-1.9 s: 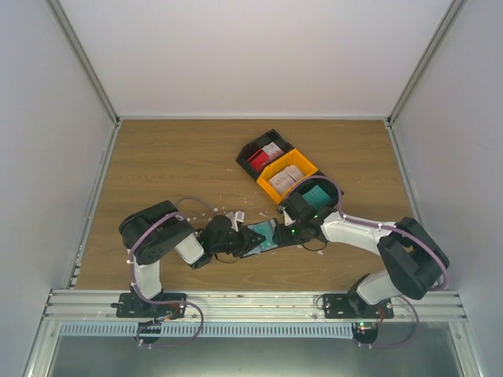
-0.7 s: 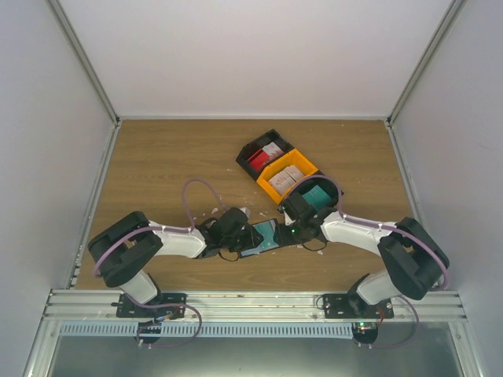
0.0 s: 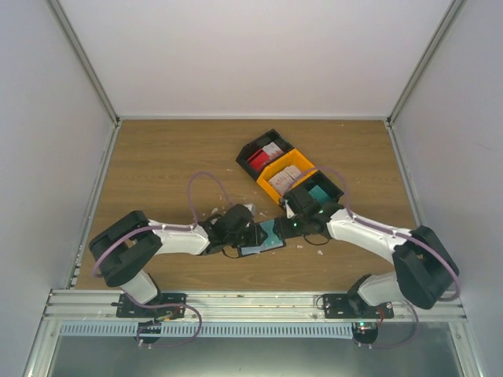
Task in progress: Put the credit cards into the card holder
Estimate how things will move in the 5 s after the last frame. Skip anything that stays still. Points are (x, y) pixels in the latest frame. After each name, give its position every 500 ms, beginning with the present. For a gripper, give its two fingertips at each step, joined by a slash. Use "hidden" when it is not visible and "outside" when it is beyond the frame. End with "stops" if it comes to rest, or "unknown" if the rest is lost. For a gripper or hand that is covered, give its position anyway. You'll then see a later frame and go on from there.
teal credit card: (316, 199) hidden hidden (310, 204) (309, 204) (308, 204) (308, 204) (308, 204) (308, 204) (308, 204) (303, 195)
robot's left gripper: (259, 236)/(267, 235) (242, 219)/(254, 217) (247, 222)/(257, 221) (268, 213)/(277, 211) (274, 213)/(279, 212) (275, 215)/(280, 214) (276, 214)/(281, 213) (276, 214)/(281, 213) (276, 214)/(281, 213) (275, 214)/(280, 213) (273, 203)/(284, 201)
robot's right gripper: (274, 230)/(289, 227) (289, 200)/(305, 196) (299, 204)/(310, 202) (293, 206)/(306, 203) (292, 205)/(300, 204) (287, 203)/(294, 201) (284, 209)/(291, 208) (281, 212)/(293, 208) (284, 211)/(292, 209) (291, 208)/(293, 207) (299, 195)/(300, 195)

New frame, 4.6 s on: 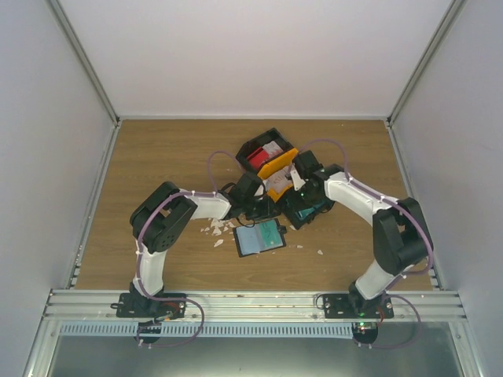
teal credit card: (308, 204) (302, 193) (295, 182) (296, 178) (292, 176) (292, 175) (290, 177) (289, 177) (289, 177) (286, 177) (285, 174)
robot's left gripper: (275, 214)/(281, 213) (273, 201)/(286, 200) (286, 187)/(299, 188) (297, 183)/(297, 183) (293, 180)/(293, 180) (294, 181)/(294, 181) (291, 183)/(291, 183) (290, 184)/(290, 184) (290, 183)/(290, 183) (287, 184)/(287, 184) (286, 182)/(286, 182)
robot's right gripper: (293, 206)/(294, 206) (300, 192)/(301, 192) (297, 175)/(298, 175) (299, 176)/(300, 177) (310, 177)/(312, 178) (302, 183)/(304, 182) (299, 185)/(299, 184) (298, 185)/(299, 185) (298, 184)/(298, 184) (295, 185)/(295, 185) (294, 182)/(294, 182)

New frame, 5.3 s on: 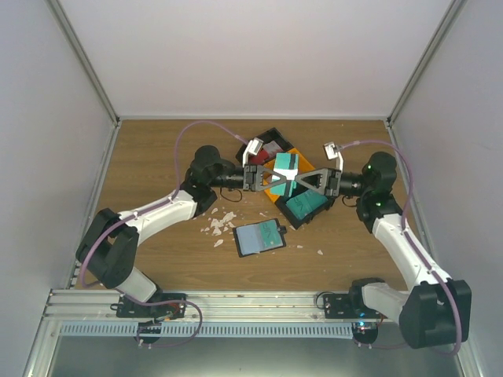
teal credit card: (285, 172) (285, 173) (272, 190) (251, 221) (247, 230) (248, 230) (248, 230) (247, 230) (246, 230) (252, 227) (267, 227)
teal credit card: (283, 180) (251, 234) (230, 264) (225, 272) stops
robot's left gripper: (285, 179)/(285, 179) (281, 179)/(281, 179) (268, 191)/(269, 191) (260, 194)/(263, 194) (245, 222)/(247, 221) (242, 230)/(243, 230) (241, 233)/(242, 233) (240, 235)/(240, 235) (240, 236)/(240, 236) (236, 233)/(242, 232) (230, 234)/(241, 233)
robot's right gripper: (296, 178)/(296, 178) (300, 175)/(300, 175) (307, 177)/(307, 177) (299, 188)/(300, 188) (262, 216)/(272, 213) (251, 221)/(260, 217) (246, 225)/(254, 222) (245, 227)/(254, 223) (246, 227)/(247, 226) (250, 220)/(250, 220) (270, 223)/(271, 223)

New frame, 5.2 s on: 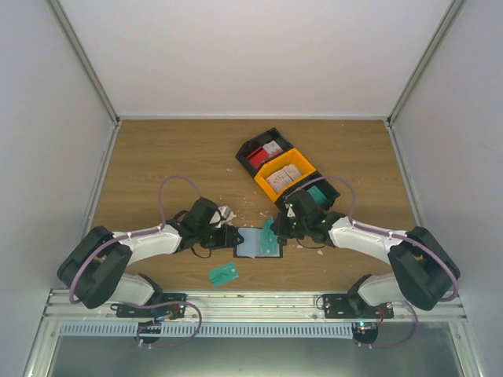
teal credit card: (269, 232) (266, 234) (266, 238) (264, 245) (263, 245) stops
robot's left gripper: (232, 241)/(243, 240) (235, 245)/(241, 244) (237, 247)/(241, 247) (235, 248)/(236, 248) (236, 247)/(237, 247) (237, 247)/(237, 247) (237, 247)/(237, 247) (236, 250)/(237, 250) (239, 250)/(240, 250) (239, 251)/(241, 251) (240, 246)/(243, 246)
robot's right gripper: (271, 227)/(272, 227) (268, 230)/(269, 230) (267, 235)/(268, 236) (266, 244)/(267, 244) (262, 242)/(262, 242) (262, 240)/(262, 240) (258, 237)/(259, 237) (260, 232)/(269, 234) (250, 236)/(260, 237) (259, 236)/(270, 234) (261, 256)/(273, 250)

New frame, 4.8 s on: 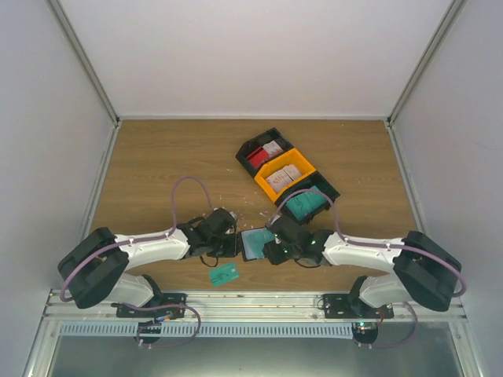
robot's left gripper: (238, 249)/(240, 249) (240, 247)/(242, 247) (240, 246)/(243, 246) (241, 247)/(242, 247) (242, 246)/(244, 246) (243, 246)/(244, 246) (241, 245)/(243, 245) (247, 244)/(249, 244) (249, 252)/(250, 252) (249, 251)/(250, 251) (252, 243)/(253, 243)
robot's right gripper: (264, 252)/(276, 247) (260, 257)/(272, 249) (266, 259)/(279, 250) (263, 259)/(276, 249) (258, 256)/(274, 246) (253, 251)/(271, 243) (262, 243)/(278, 239) (272, 242)/(286, 241) (269, 244)/(277, 243) (267, 247)/(275, 247) (270, 246)/(280, 246)

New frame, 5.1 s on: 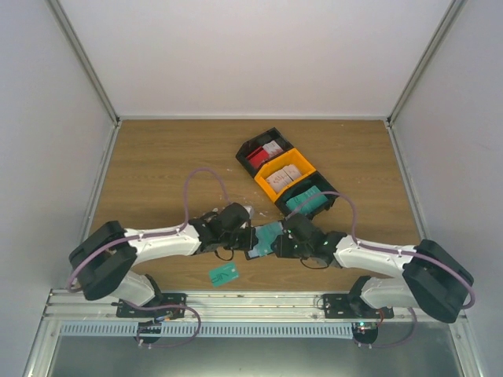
robot's left gripper: (256, 241)/(257, 241) (254, 244)/(254, 244) (254, 244)/(254, 244) (254, 244)/(254, 244) (255, 244)/(255, 244) (246, 244)/(252, 244) (240, 247)/(243, 247) (243, 248)/(244, 248) (244, 248)/(245, 248) (241, 249)/(247, 249) (212, 257)/(232, 255)
robot's right gripper: (272, 246)/(282, 247) (272, 248)/(279, 250) (270, 250)/(274, 251) (270, 248)/(273, 248) (270, 245)/(273, 245) (272, 244)/(272, 244) (268, 244)/(269, 244) (267, 243)/(268, 244) (263, 245)/(265, 246) (265, 241)/(276, 243) (252, 251)/(265, 248)

